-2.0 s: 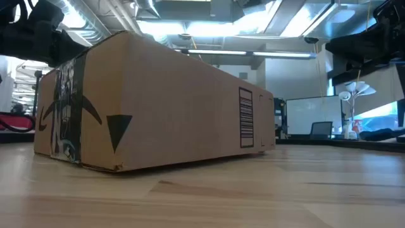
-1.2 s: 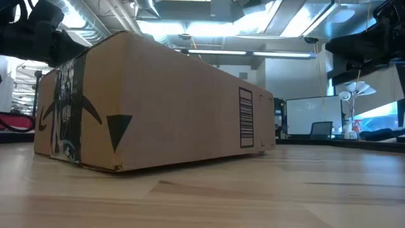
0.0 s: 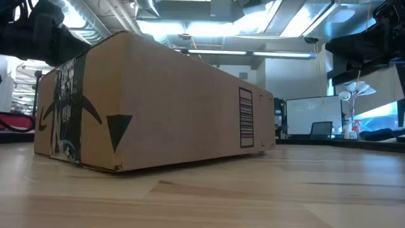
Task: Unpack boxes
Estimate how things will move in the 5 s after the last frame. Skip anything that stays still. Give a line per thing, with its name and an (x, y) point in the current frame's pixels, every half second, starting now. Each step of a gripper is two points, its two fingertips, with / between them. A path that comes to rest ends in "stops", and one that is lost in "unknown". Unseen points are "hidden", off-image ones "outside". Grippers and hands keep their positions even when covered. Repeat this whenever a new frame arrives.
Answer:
left gripper: (113, 59)/(108, 61) (118, 56)/(113, 59) outside outside outside outside outside outside (143, 21)/(171, 23) (141, 38)/(166, 42) (141, 56)/(160, 54)
right gripper: (326, 46)/(328, 49) (326, 46)/(328, 49) (326, 46)/(328, 49) (326, 46)/(328, 49) (326, 46)/(328, 49) (326, 46)/(328, 49) (326, 46)/(328, 49) (326, 46)/(328, 49) (326, 46)/(328, 49) (326, 44)/(328, 48) (318, 42)/(320, 45)

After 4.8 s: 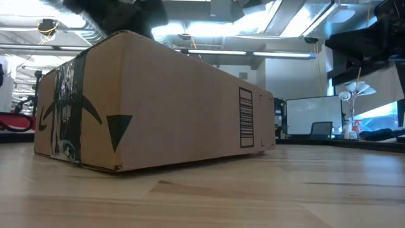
gray box cutter: hidden hidden hidden hidden hidden hidden hidden hidden hidden (368, 46) (336, 61)
left gripper: (135, 56)/(156, 54) (149, 56)/(164, 54) (163, 56)/(172, 55) (172, 57)/(178, 55) (173, 58)/(180, 56) (172, 58)/(179, 56) (171, 58)/(178, 56) (167, 58)/(175, 56) (165, 58)/(175, 54) (162, 57)/(174, 52) (151, 56)/(162, 51)
right gripper: (325, 42)/(327, 46) (308, 42)/(310, 45) (291, 41)/(294, 44) (304, 68)/(311, 67) (340, 108)/(353, 102) outside outside outside outside outside outside

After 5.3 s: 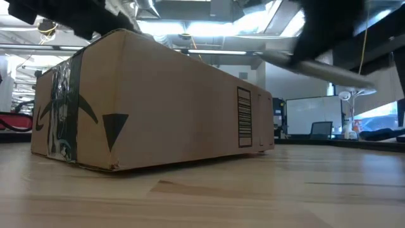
gray box cutter: (316, 70) (237, 57) (219, 74) (220, 74) (222, 74) (216, 72) (204, 69) (196, 71) (196, 74) (199, 75) (202, 76)
left gripper: (145, 54)/(155, 51) (139, 56)/(149, 53) (141, 57)/(152, 54) (145, 57)/(155, 54) (149, 58)/(158, 56) (166, 63)/(175, 60) (170, 64)/(180, 61) (171, 65)/(181, 63) (169, 65)/(178, 63) (186, 63)/(193, 61) (189, 64)/(195, 62)
right gripper: (290, 67)/(299, 61) (217, 53)/(225, 51) (196, 68)/(207, 69) (205, 67)/(218, 69) (236, 70)/(241, 69) (245, 77)/(247, 75) (234, 83)/(239, 81) (211, 70)/(218, 71) (211, 71)/(218, 72) (211, 75)/(219, 75) (218, 79)/(226, 80)

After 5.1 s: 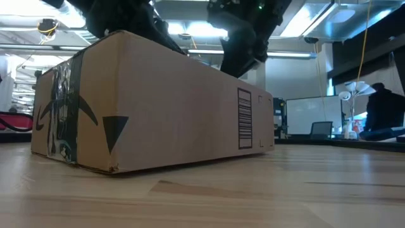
brown cardboard box: (148, 107) (138, 107) (131, 107) (141, 109) stops
gray box cutter: (202, 77) (205, 76) (209, 76) (217, 76) (217, 76) (217, 76) (216, 76) (211, 76) (209, 76) (215, 78) (215, 80)
left gripper: (189, 64)/(195, 62) (194, 68)/(201, 65) (199, 71)/(205, 68) (183, 67)/(190, 64) (176, 69)/(185, 66) (179, 68)/(188, 66) (181, 68)/(189, 66) (177, 68)/(185, 66) (170, 68)/(178, 66) stops
right gripper: (220, 80)/(228, 80) (213, 77)/(222, 76) (209, 74)/(218, 71) (217, 75)/(225, 72) (215, 74)/(223, 72) (214, 69)/(222, 71) (211, 69)/(219, 72) (207, 68)/(215, 72) (203, 63)/(212, 68) (207, 71)/(217, 76) (213, 80)/(221, 83)

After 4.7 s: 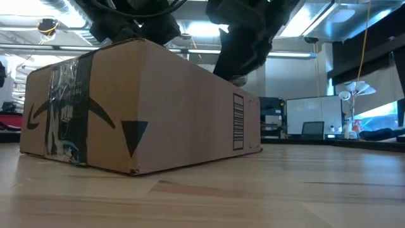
gray box cutter: (215, 79) (215, 80) (217, 80) (210, 64) (195, 46) (184, 35) (184, 34) (188, 29) (193, 22) (196, 16) hidden
left gripper: (168, 69)/(176, 67) (168, 69)/(177, 67) (175, 67)/(184, 64) (176, 63)/(184, 60) (176, 62)/(183, 59) (175, 61)/(183, 59) (175, 61)/(182, 59) (176, 60)/(183, 58) (179, 59)/(186, 56) (181, 58)/(189, 55) outside
right gripper: (211, 79)/(220, 82) (213, 80)/(221, 83) (217, 80)/(224, 83) (209, 67)/(215, 63) (199, 51)/(203, 42) (191, 41)/(195, 29) (190, 40)/(193, 27) (192, 34)/(195, 21) (205, 25)/(205, 13) (215, 17)/(214, 6) outside

